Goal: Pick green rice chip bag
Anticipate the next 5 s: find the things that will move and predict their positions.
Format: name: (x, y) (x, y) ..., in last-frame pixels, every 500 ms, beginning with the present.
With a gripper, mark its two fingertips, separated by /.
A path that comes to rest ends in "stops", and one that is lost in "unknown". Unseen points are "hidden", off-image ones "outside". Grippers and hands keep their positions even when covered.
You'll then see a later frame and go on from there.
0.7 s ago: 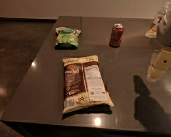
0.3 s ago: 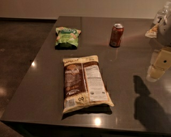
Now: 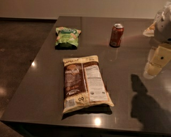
robot gripper: (148, 77)/(144, 33) (126, 69)/(130, 30) (106, 62)/(116, 28) (89, 56)/(104, 26) (80, 53)/(96, 26) (72, 51)/(89, 26) (66, 49)/(84, 27) (60, 47)/(78, 28) (57, 48)/(76, 30) (56, 49)/(74, 33) (58, 47)/(71, 35)

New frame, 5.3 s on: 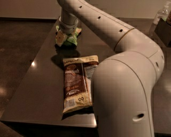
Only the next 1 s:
green rice chip bag: (67, 37) (65, 34) (61, 30)
robot gripper: (59, 46)/(69, 36) (59, 42)/(66, 35) (56, 38)/(63, 31)

